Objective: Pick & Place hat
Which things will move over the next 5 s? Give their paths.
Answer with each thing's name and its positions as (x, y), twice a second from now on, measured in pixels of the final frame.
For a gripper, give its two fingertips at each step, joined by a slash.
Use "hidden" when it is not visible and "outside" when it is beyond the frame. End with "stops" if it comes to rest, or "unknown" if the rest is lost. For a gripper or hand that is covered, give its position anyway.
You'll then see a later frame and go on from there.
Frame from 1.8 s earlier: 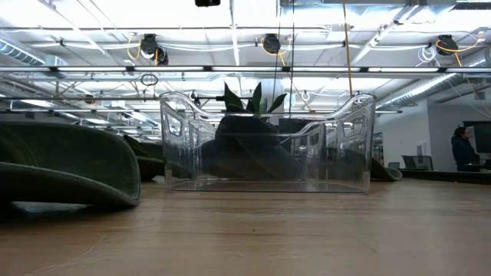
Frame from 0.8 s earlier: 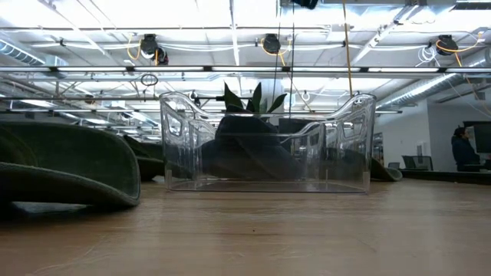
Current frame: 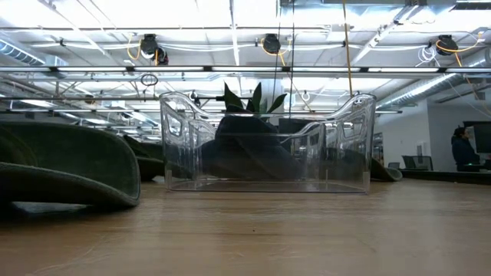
navy baseball cap: hidden hidden (156, 2) (183, 11) (212, 26) (245, 45) (256, 78) (256, 97) (261, 96) (265, 112) (258, 122)
robot's left gripper: outside outside outside outside outside (255, 3)/(256, 0) (271, 37)/(271, 34) (269, 56)/(270, 53) (270, 50)/(271, 48) (281, 77)/(282, 74) (244, 109)/(246, 108)

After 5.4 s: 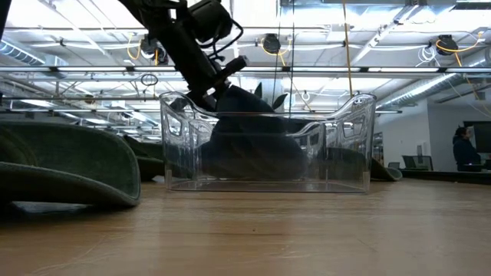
robot's left gripper: (230, 123)/(233, 121) (224, 108)/(243, 90) (249, 65)/(262, 37) (270, 71)/(276, 58) (247, 117)/(247, 117) (231, 146)/(231, 146) (238, 127)/(240, 125) (232, 80)/(242, 60) outside outside outside
robot's right gripper: outside outside outside outside outside outside outside outside outside outside (331, 3)/(338, 16)

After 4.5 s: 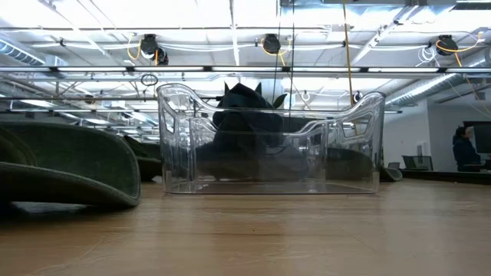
olive green cap: (353, 164) (353, 164) (353, 164) (353, 164) (353, 164) (353, 164) (353, 164) (353, 164) (354, 161) (355, 139) (342, 100)
robot's right gripper: outside (331, 3)/(338, 16) (335, 26)/(343, 34) (344, 57)/(354, 60) (351, 94)/(362, 97) (347, 120)/(358, 121) (352, 149)/(361, 150) (348, 156)/(355, 154) (354, 155)/(354, 155) (365, 122)/(365, 122) (364, 87)/(364, 87)

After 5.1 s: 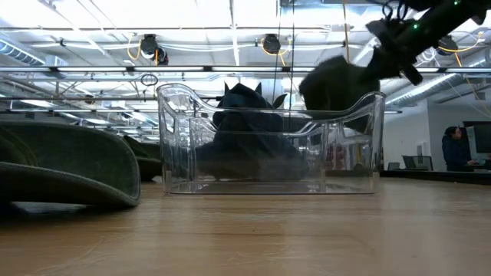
olive green cap: (339, 92) (326, 40) (302, 8) hidden hidden hidden hidden hidden hidden hidden hidden
robot's right gripper: (359, 77)/(359, 77) (347, 28)/(347, 28) outside outside outside outside outside outside outside outside outside

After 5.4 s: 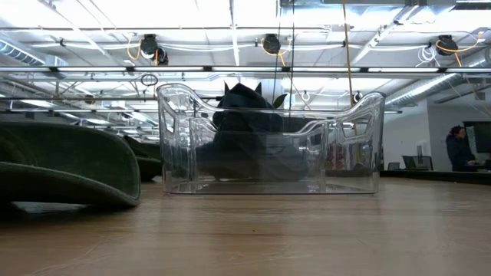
olive green cap: hidden hidden hidden hidden (275, 4) (273, 25) (270, 52) (269, 77) (272, 96) (269, 103) (266, 102)
robot's left gripper: outside outside outside outside outside outside outside (284, 29)/(285, 28) (292, 75)/(292, 73) (278, 99)/(279, 97) (276, 76)/(283, 60)

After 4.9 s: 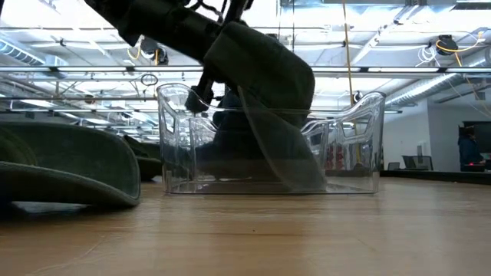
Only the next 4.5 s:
olive green cap: (269, 100) (258, 111) (247, 123) (245, 125) (243, 127) (238, 133) (229, 143) (228, 147) (234, 148) (244, 145)
clear plastic bin: (270, 145) (270, 145) (270, 145) (270, 145) (270, 145) (266, 145) (255, 145) (253, 145) (258, 145) (260, 145)
robot's left gripper: (277, 77)/(281, 68) (253, 86)/(271, 52) (233, 60)/(250, 27) (257, 23)/outside (294, 53)/(315, 14) (236, 116)/(268, 97) (218, 128)/(251, 112) (211, 157)/(246, 146) (206, 157)/(240, 148) (239, 119)/(270, 104)

